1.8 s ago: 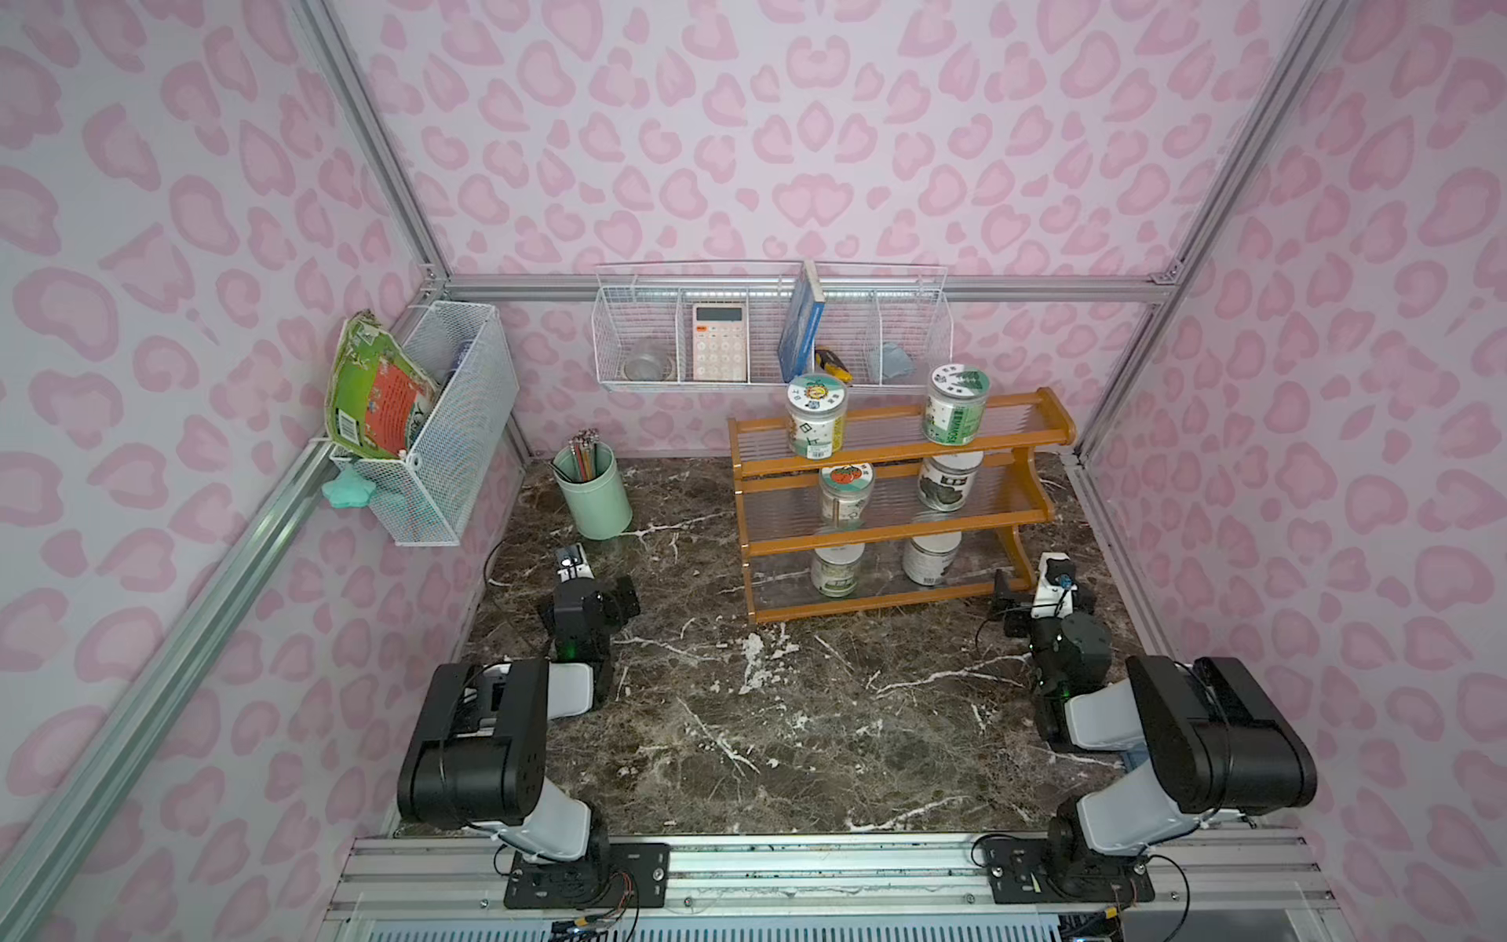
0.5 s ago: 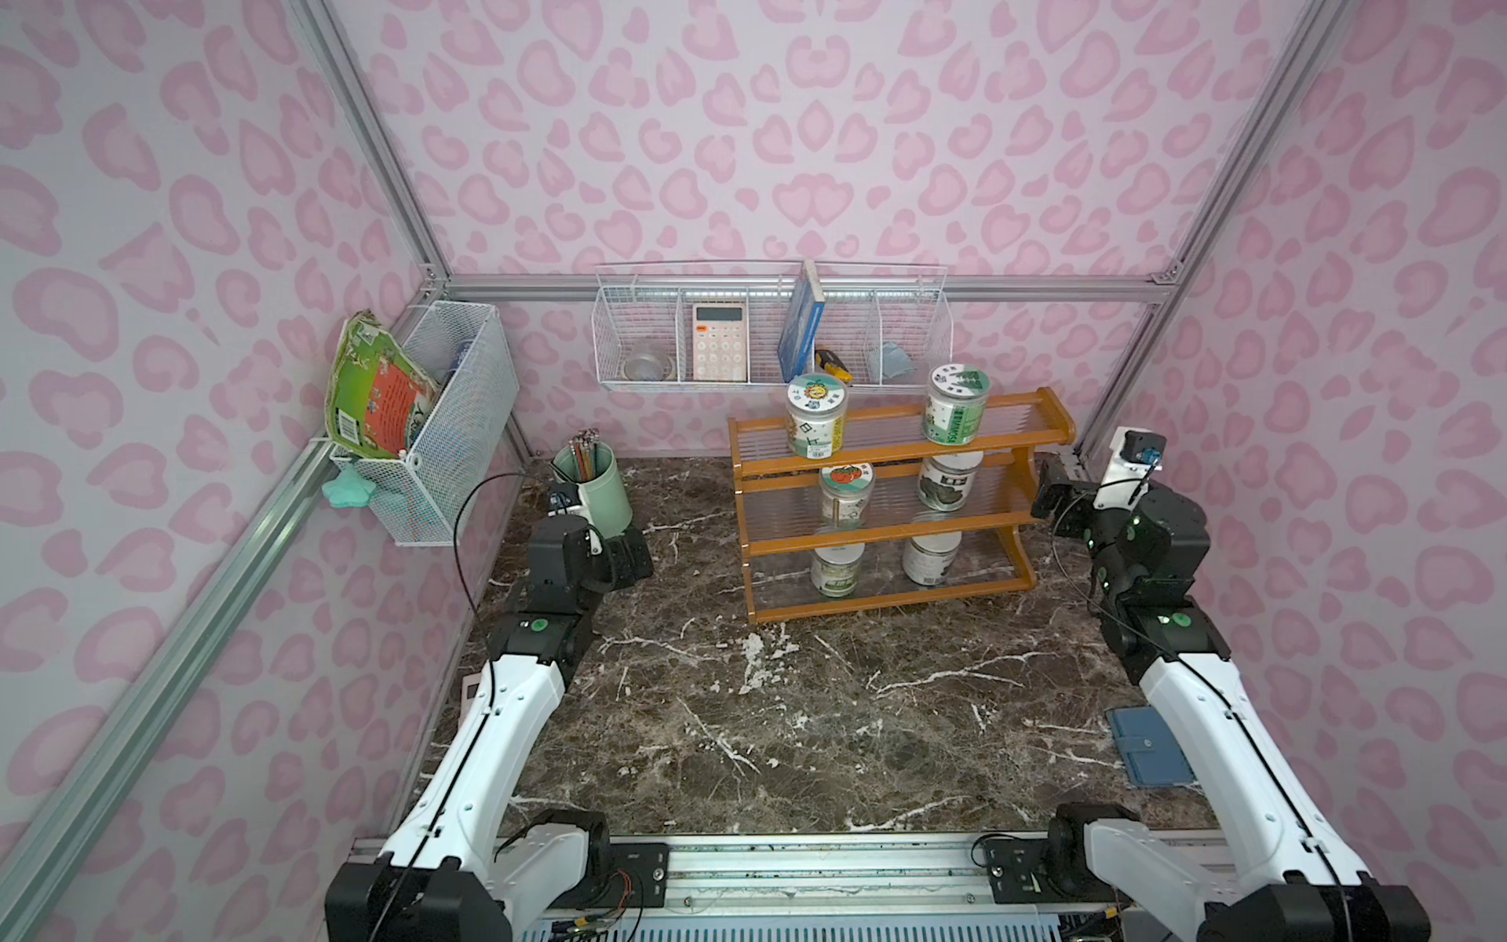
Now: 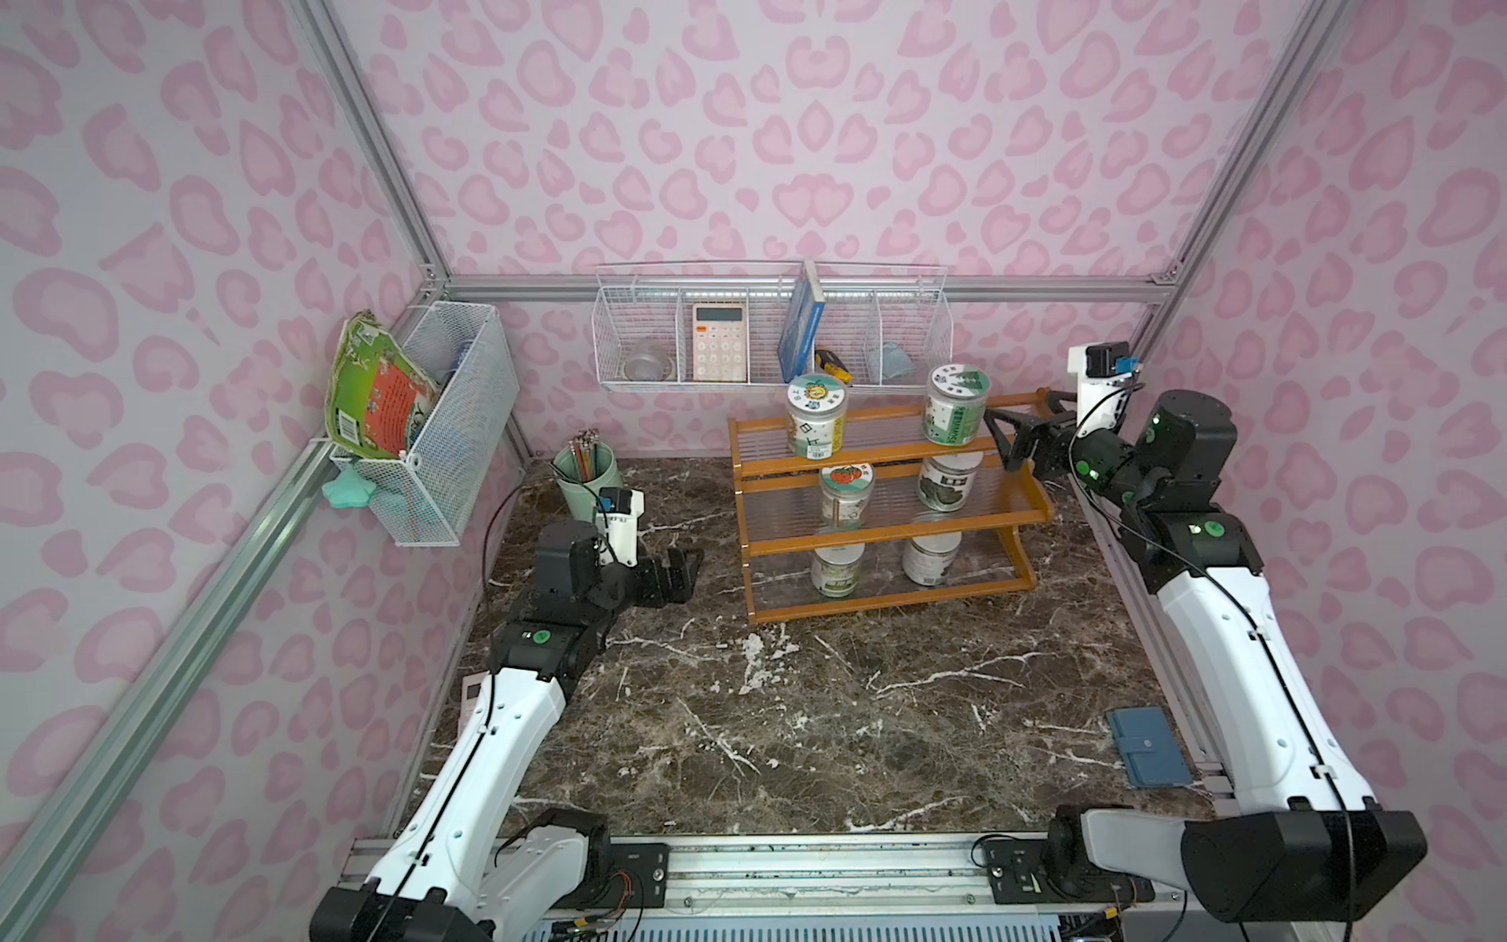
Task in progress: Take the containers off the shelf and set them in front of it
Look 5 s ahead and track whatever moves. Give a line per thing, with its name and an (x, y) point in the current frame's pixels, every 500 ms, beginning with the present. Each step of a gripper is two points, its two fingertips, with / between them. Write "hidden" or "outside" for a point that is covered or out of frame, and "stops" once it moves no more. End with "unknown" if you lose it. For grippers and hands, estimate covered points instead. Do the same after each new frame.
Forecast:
green-label seed container: (954, 405) (954, 405) (954, 405) (954, 405) (963, 402) (971, 428) (970, 514) (965, 608) (976, 633) (991, 629) (994, 629)
robot's right gripper: (989, 412)/(1047, 396) (950, 400)/(1005, 382) (936, 391)/(995, 371) (927, 382)/(984, 365) (937, 383)/(986, 370) (945, 395)/(996, 381) (933, 501)/(987, 481) (934, 596)/(984, 587) (960, 607)/(1014, 615) (977, 587)/(1028, 606) (976, 588)/(1033, 612)

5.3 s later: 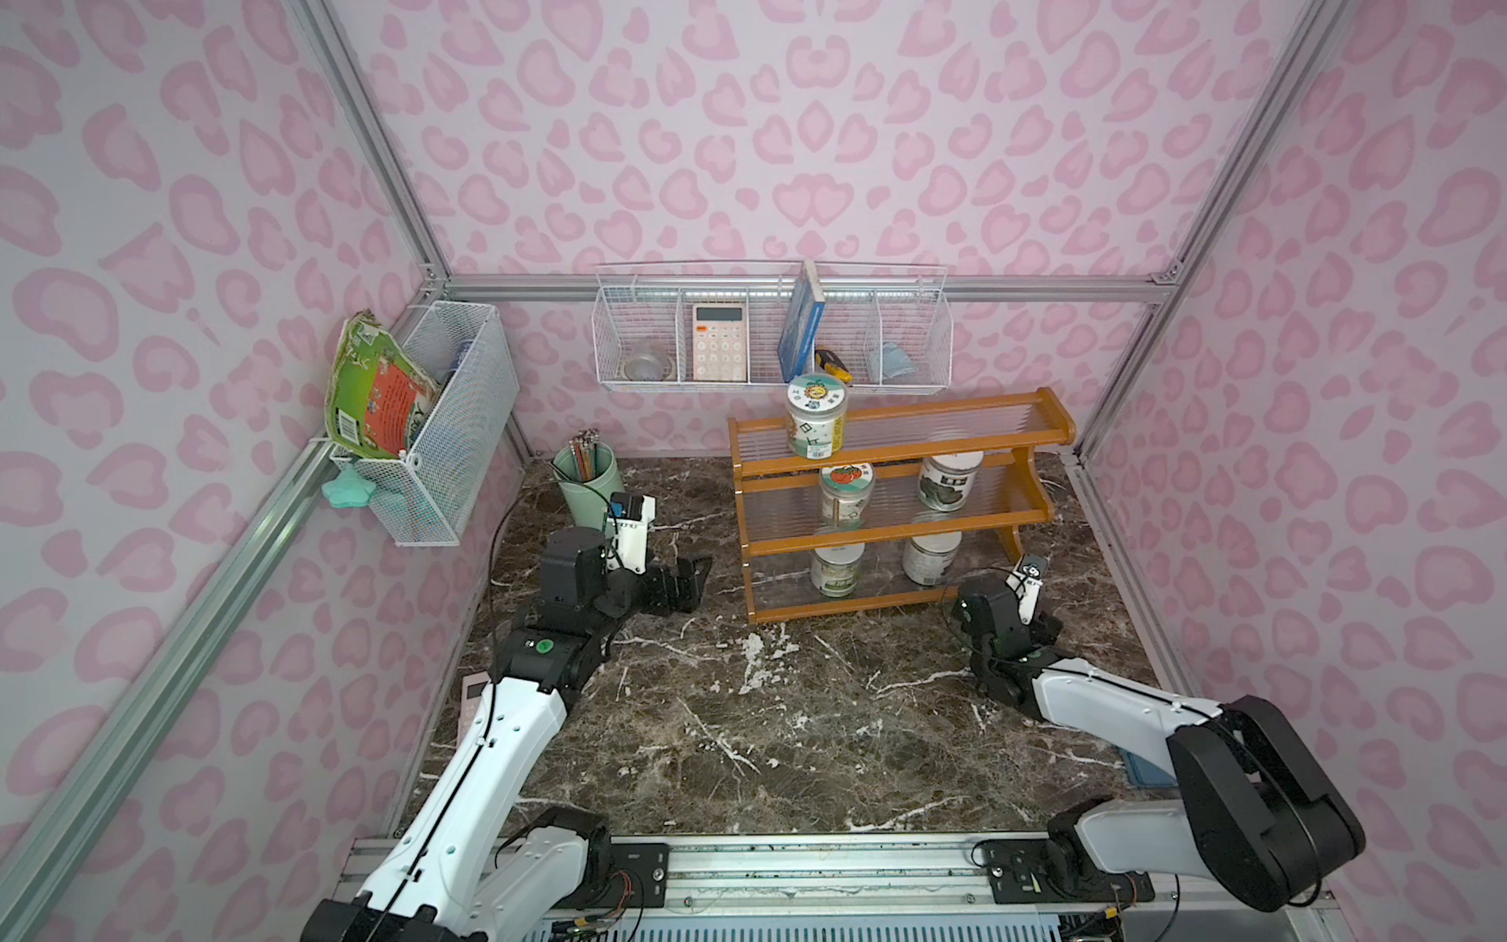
yellow-label seed container: (817, 417) (817, 417) (817, 417) (817, 417) (819, 417) (825, 416) (828, 417) (843, 462) (872, 534) (895, 596) (908, 625)
robot's left gripper: (655, 552)/(712, 560) (688, 507)/(748, 527) (747, 448)/(798, 474) (779, 403)/(828, 428) (798, 391)/(844, 417) (810, 388)/(853, 415) (816, 390)/(857, 416) (819, 392)/(862, 423) (859, 482)/(900, 525) (886, 568)/(923, 610) (894, 598)/(930, 636)
robot's right gripper: (980, 585)/(1039, 612) (995, 560)/(1059, 586) (961, 560)/(1027, 567) (957, 565)/(1023, 569) (954, 566)/(1019, 568) (954, 566)/(1019, 568) (966, 561)/(1033, 565) (1004, 545)/(1071, 553) (1022, 539)/(1091, 548) stops

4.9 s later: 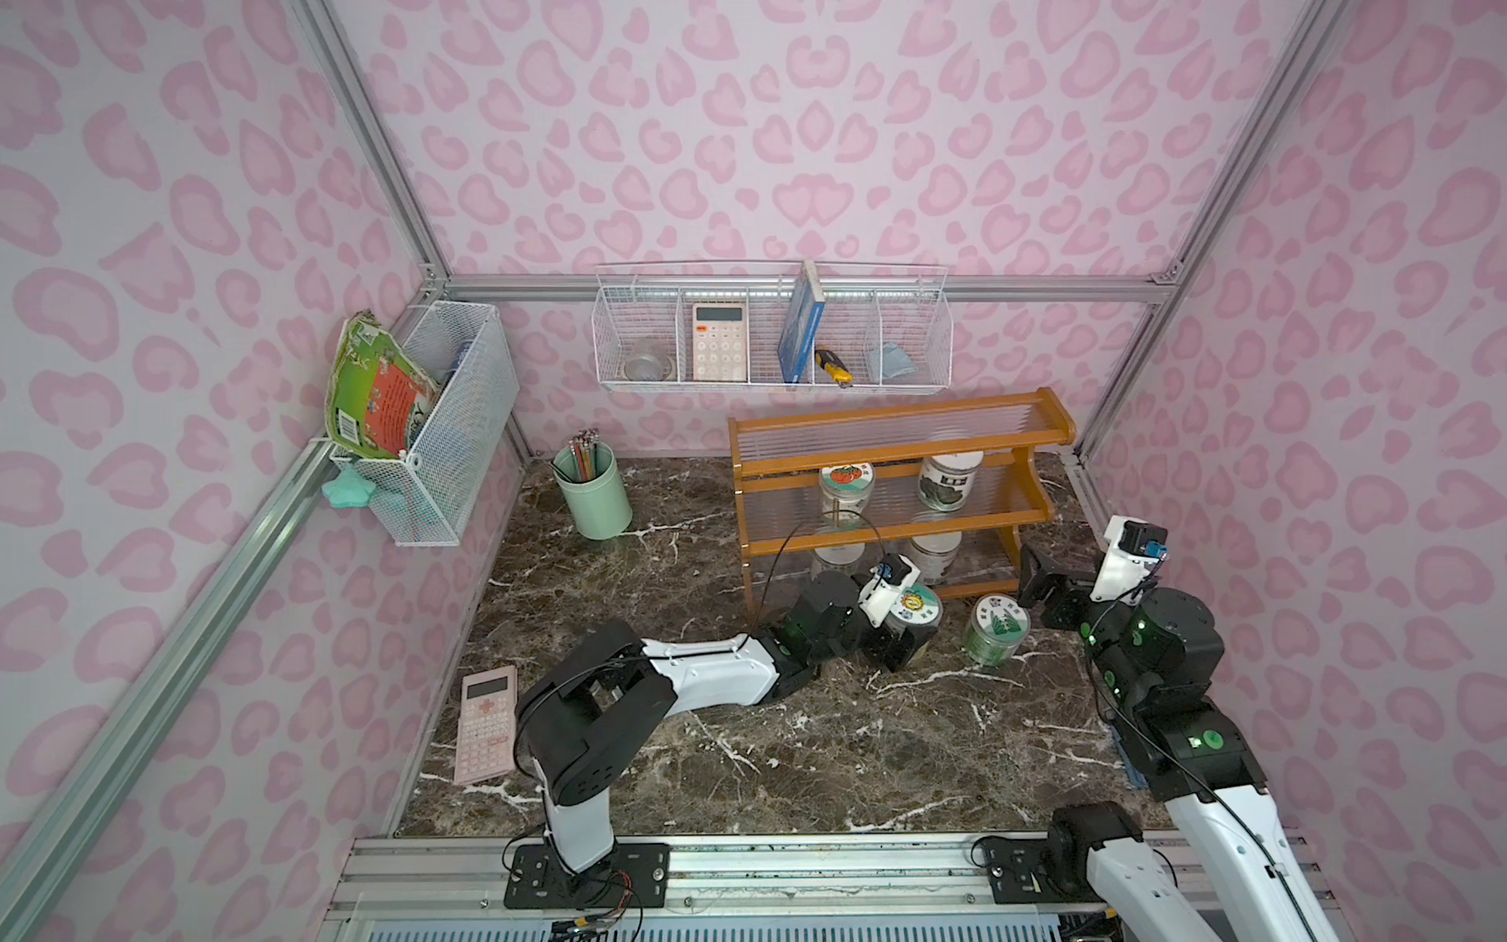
robot's left gripper: (897, 590)/(933, 629) (894, 605)/(931, 642) (883, 608)/(921, 643) (894, 614)/(932, 650) (884, 610)/(929, 651) (897, 600)/(946, 645) (865, 534)/(924, 572) (802, 502)/(861, 531) (808, 501)/(859, 532) (809, 481)/(862, 507) (821, 470)/(875, 494)

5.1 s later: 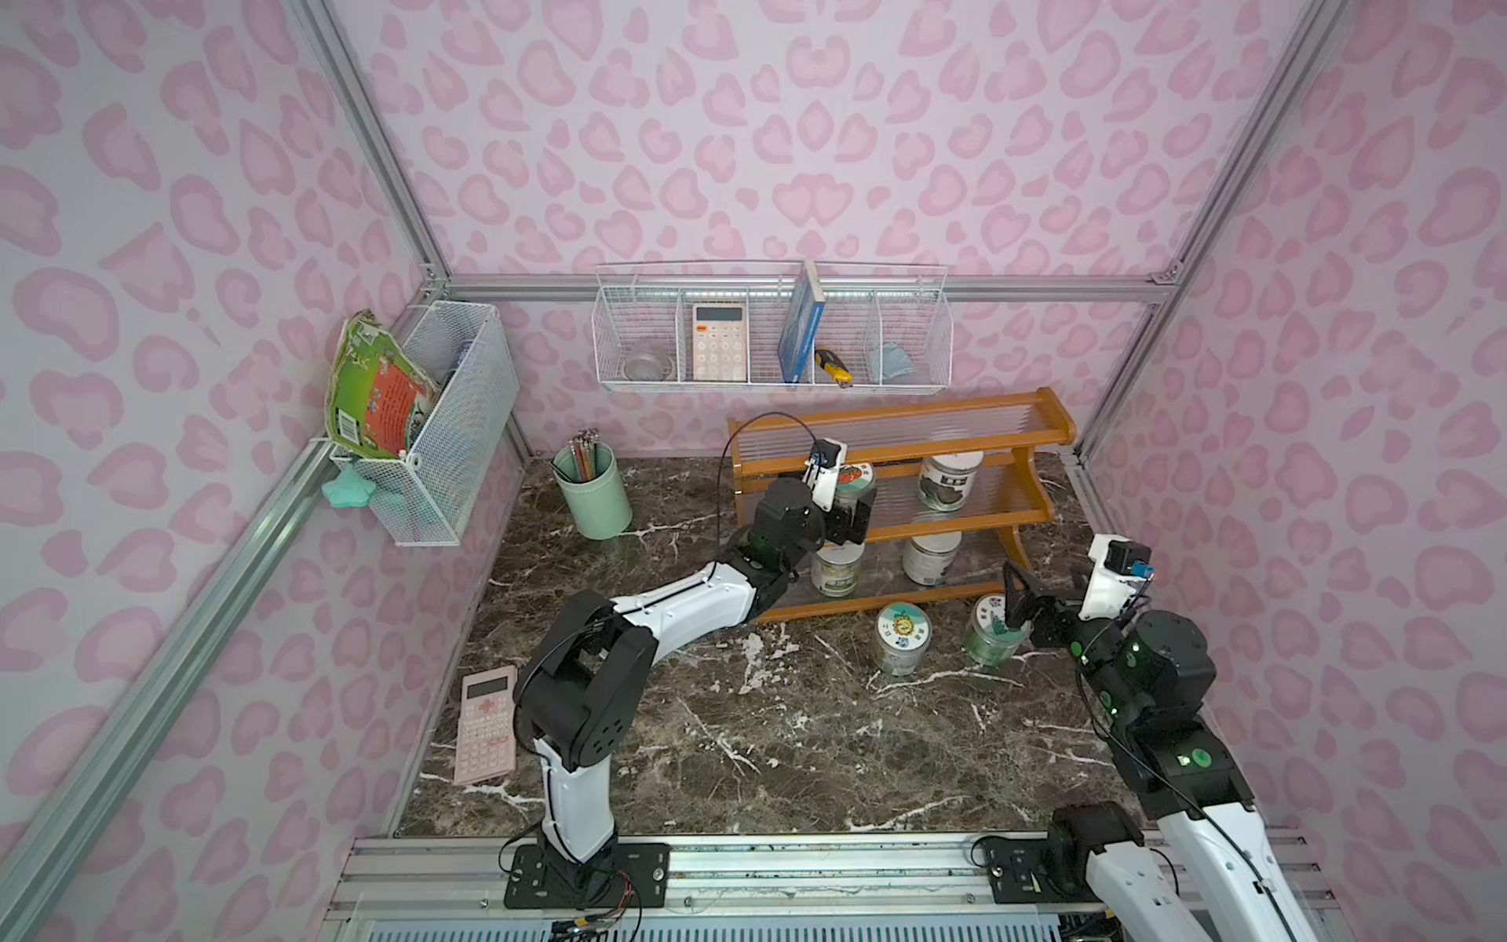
container with red-patterned lid: (845, 492) (848, 492) (848, 493) (850, 500) (851, 539) (841, 595) (820, 636) (813, 649) (807, 646) stops
robot's left gripper: (822, 469)/(876, 492) (828, 463)/(882, 485) (831, 462)/(879, 482) (831, 468)/(881, 492) (836, 496)/(886, 527) (822, 556)/(872, 591) (800, 607)/(848, 637) (792, 619)/(840, 646) (785, 614)/(833, 638) stops

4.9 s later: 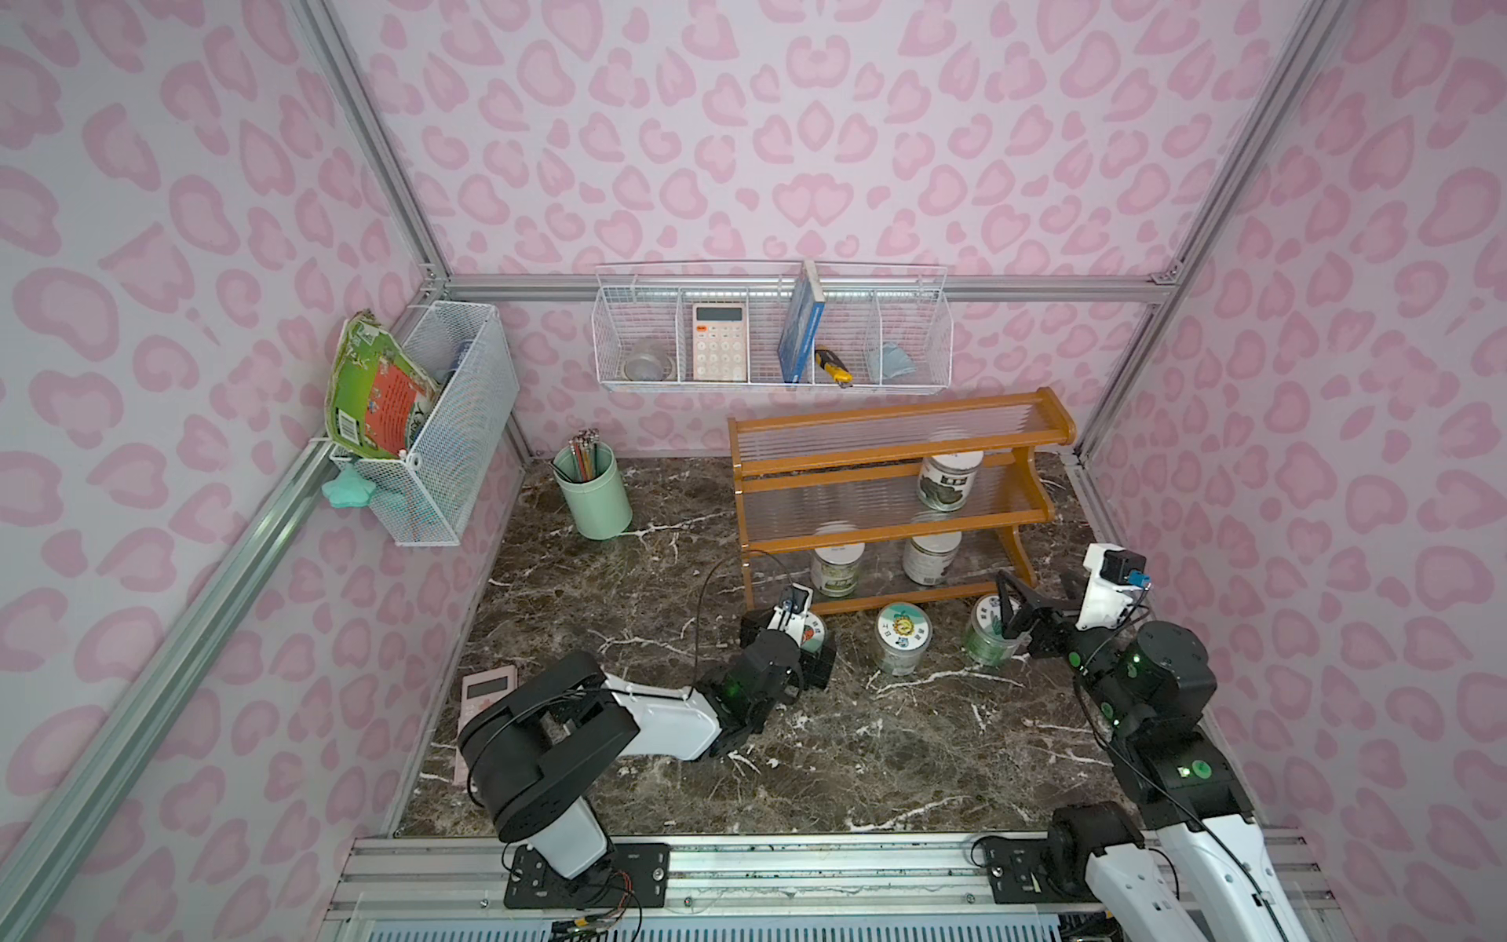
white-lidded container with dark label: (947, 478) (947, 478) (947, 478) (947, 478) (947, 478) (947, 478) (947, 478) (947, 478) (952, 479) (957, 500) (979, 540)
robot's left gripper: (778, 611)/(833, 635) (789, 567)/(850, 594) (778, 539)/(835, 569) (773, 542)/(819, 566) stops
robot's right gripper: (999, 574)/(1060, 573) (983, 551)/(1043, 548) (960, 523)/(1018, 511) (958, 496)/(1015, 481) (948, 484)/(1001, 467) (937, 470)/(989, 451) (926, 464)/(975, 445) (923, 459)/(972, 442) (926, 456)/(972, 441) (926, 484)/(972, 468) (952, 524)/(1004, 509)

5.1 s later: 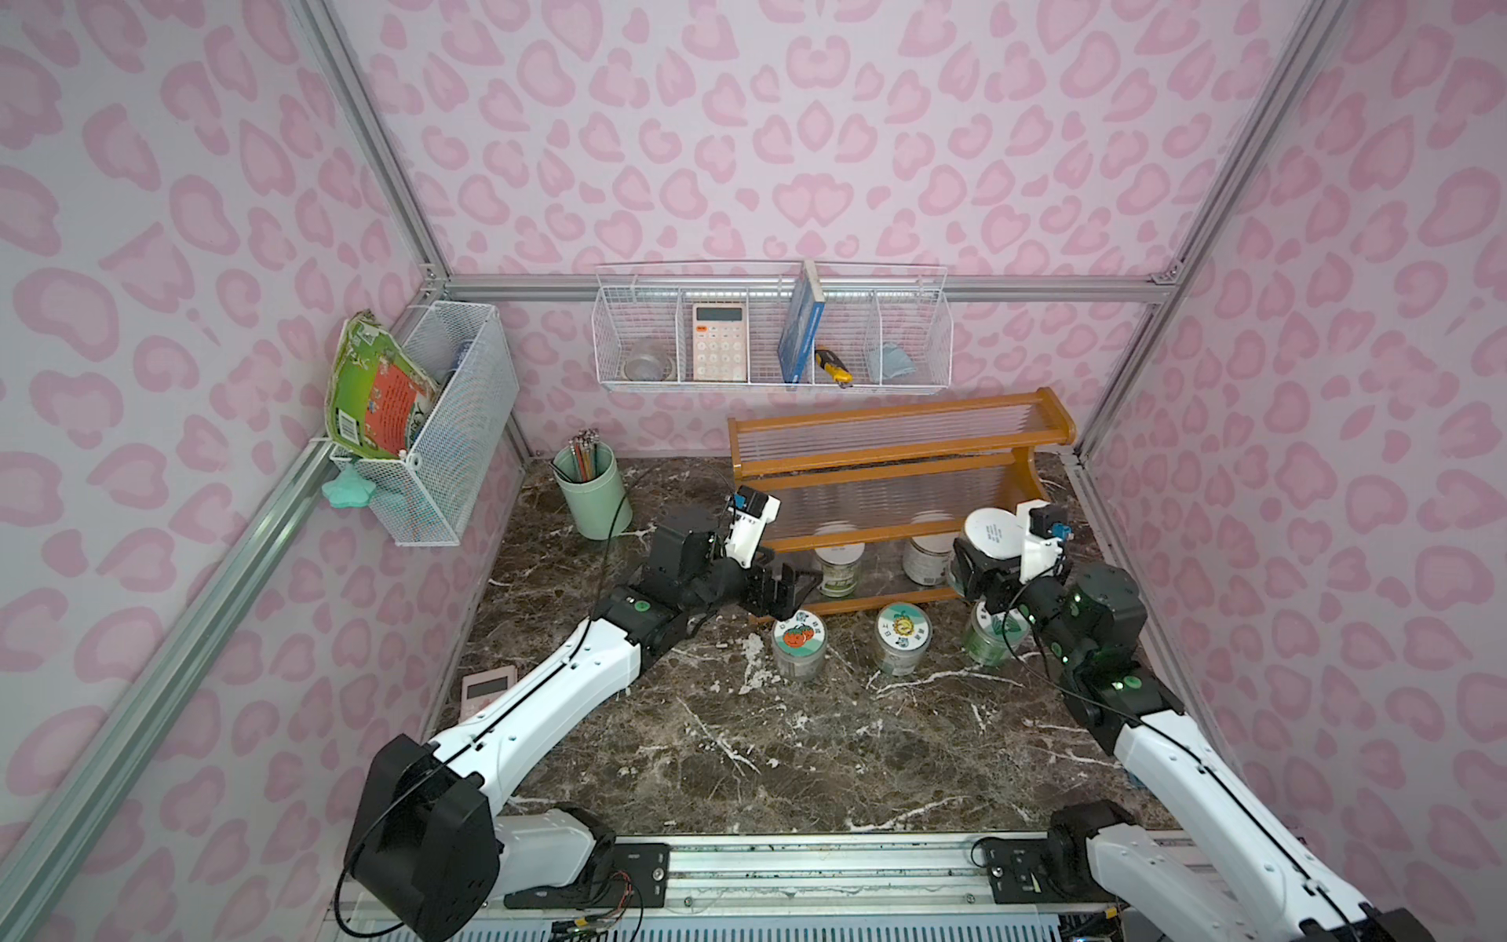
white-lidded container with dark label: (987, 553) (1008, 612) (1008, 659) (1013, 675) (1015, 679) stops
robot's left gripper: (775, 554)/(821, 577) (776, 553)/(824, 578) (777, 560)/(825, 585) (779, 562)/(827, 587) (783, 560)/(832, 585) (789, 558)/(837, 584) (785, 562)/(833, 588) (785, 560)/(833, 587) (795, 568)/(844, 594) (772, 567)/(826, 587) (740, 580)/(797, 596)
robot's right gripper: (957, 541)/(1010, 527) (981, 593)/(1038, 594) (985, 636)/(1042, 650) (998, 649)/(1055, 674) (1005, 649)/(1060, 678) (1008, 652)/(1060, 688) (1002, 656)/(1061, 697) (998, 640)/(1060, 680) (1002, 620)/(1068, 655) (990, 568)/(1060, 579) (944, 569)/(1001, 565)

